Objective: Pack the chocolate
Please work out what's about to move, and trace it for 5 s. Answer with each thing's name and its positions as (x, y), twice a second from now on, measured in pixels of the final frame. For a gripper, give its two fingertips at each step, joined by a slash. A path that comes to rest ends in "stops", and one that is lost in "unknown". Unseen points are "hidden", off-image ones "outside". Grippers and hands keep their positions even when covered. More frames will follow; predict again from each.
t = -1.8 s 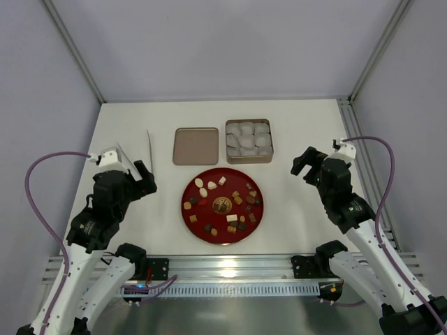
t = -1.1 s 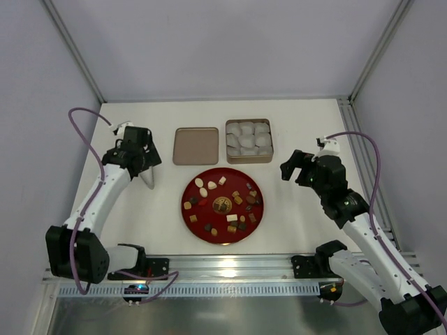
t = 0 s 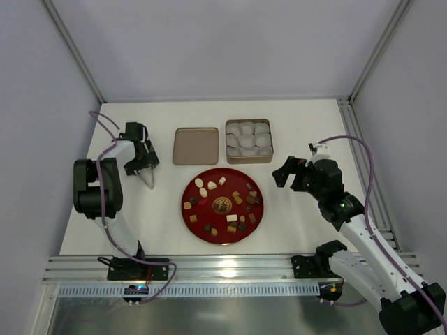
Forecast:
metal tongs: (142, 161) (142, 160) (137, 145) (140, 150) (156, 166) (176, 185) (194, 198) (207, 205) (211, 210) (209, 212) (208, 214)
robot's left gripper: (136, 174)/(154, 167) (140, 171)/(150, 167) (134, 157)/(144, 153) (138, 162)/(150, 158) (145, 175)/(156, 173) (164, 190)/(174, 190) (194, 203)/(203, 207) (202, 209)/(210, 212) (203, 214)/(211, 218) (202, 216)/(210, 220) (203, 218)/(210, 221)
robot's right gripper: (274, 172)/(296, 174) (273, 172)/(294, 175) (272, 172)/(293, 175) (272, 173)/(293, 176) (272, 172)/(293, 175) (273, 175)/(295, 178) (276, 175)/(298, 178) (277, 177)/(298, 181) (277, 181)/(299, 184) stops

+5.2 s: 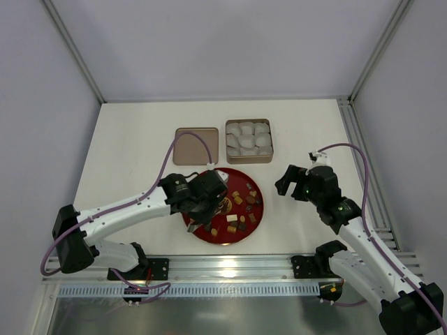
metal tongs: (208, 214) (213, 189) (222, 146) (226, 134) (227, 135) (227, 133) (219, 142) (198, 180) (194, 208) (199, 214) (200, 215)
dark chocolate piece: (223, 207) (223, 205) hidden hidden hidden hidden (235, 133) stops
robot's left gripper: (204, 219)/(209, 221) (211, 203)/(216, 205) (220, 143)/(225, 144) (224, 137)/(228, 138) (223, 137)/(228, 138) (223, 134)/(231, 136) (215, 135)/(224, 136) (193, 179)/(202, 182) (185, 214)/(194, 218) (191, 217)/(201, 221) (194, 218)/(201, 221)

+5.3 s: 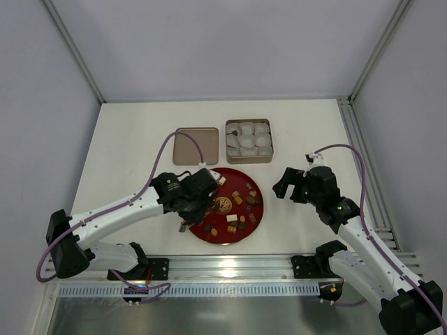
metal tongs: (200, 215) (207, 200) (225, 159) (237, 135) (239, 136) (237, 133) (230, 135) (210, 182) (206, 212) (207, 222) (209, 223)
brown chocolate piece: (217, 206) (224, 188) hidden hidden hidden (250, 130) stops
robot's left gripper: (195, 219)/(200, 221) (200, 205)/(206, 208) (225, 154)/(230, 156) (234, 139)/(239, 140) (234, 139)/(239, 141) (235, 135)/(243, 137) (224, 136)/(232, 138) (202, 187)/(211, 191) (200, 217)/(209, 222) (200, 222)/(208, 228) (201, 224)/(209, 230)

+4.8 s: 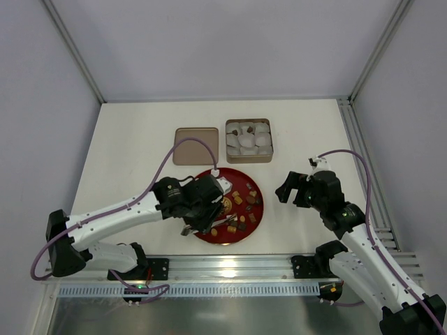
metal tongs: (209, 222) (209, 224) (209, 225) (212, 217) (222, 191) (241, 140) (252, 132) (254, 133) (254, 129) (251, 122) (235, 150)
white rectangular chocolate: (232, 218) (231, 217) (231, 215) (231, 206) (240, 180) (254, 129) (261, 123) hidden hidden (261, 128) (261, 128)
robot's left gripper: (200, 224)/(209, 230) (201, 224)/(209, 230) (201, 224)/(209, 230) (206, 223)/(210, 227) (213, 202)/(218, 206) (239, 143)/(244, 144) (247, 137)/(252, 138) (249, 138)/(253, 140) (246, 137)/(255, 140) (246, 126)/(255, 129) (229, 154)/(237, 157)
robot's right gripper: (277, 191)/(298, 194) (277, 191)/(298, 194) (277, 191)/(298, 194) (277, 191)/(298, 194) (277, 191)/(298, 194) (277, 186)/(299, 190) (279, 182)/(302, 185) (281, 183)/(303, 187) (281, 183)/(303, 187) (281, 183)/(303, 187) (278, 185)/(300, 188)

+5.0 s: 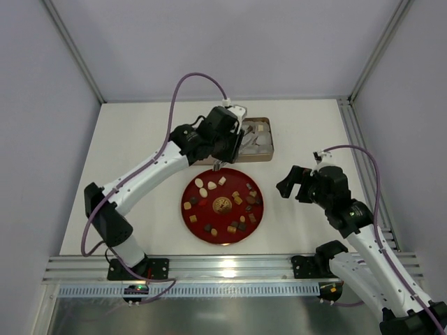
metal tongs: (235, 149) (215, 198) (218, 207) (220, 209) (221, 211) (221, 211) (217, 209) (221, 194) (225, 150) (226, 141) (226, 142)
caramel square chocolate: (238, 200) (238, 200) (238, 200) (237, 199) (237, 199) (236, 200) (231, 198) (236, 182) hidden hidden hidden
robot's left gripper: (229, 154)/(237, 157) (209, 200)/(217, 205) (212, 208)/(221, 213) (214, 211)/(223, 216) (217, 213)/(225, 217) (217, 213)/(223, 216) (212, 211)/(218, 214) (215, 198)/(221, 201) (221, 153)/(227, 155) (223, 142)/(229, 144) (222, 145)/(228, 147)

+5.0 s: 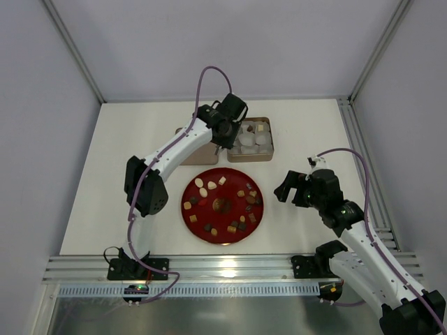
metal tongs: (226, 142) (226, 142) (226, 143) (230, 145) (232, 173) (228, 192) (227, 197) (228, 199) (228, 199) (227, 194) (234, 156)
small tan chocolate: (241, 193) (241, 193) (241, 193) (241, 193) (241, 193) (241, 193) hidden hidden hidden (240, 183) (244, 146)
robot's left gripper: (222, 145)/(228, 147) (221, 145)/(228, 148) (220, 145)/(228, 149) (226, 147)/(234, 151) (226, 180)/(234, 185) (218, 196)/(227, 202) (220, 197)/(229, 203) (221, 200)/(229, 207) (223, 202)/(228, 206) (223, 200)/(227, 203) (229, 158)/(234, 160)

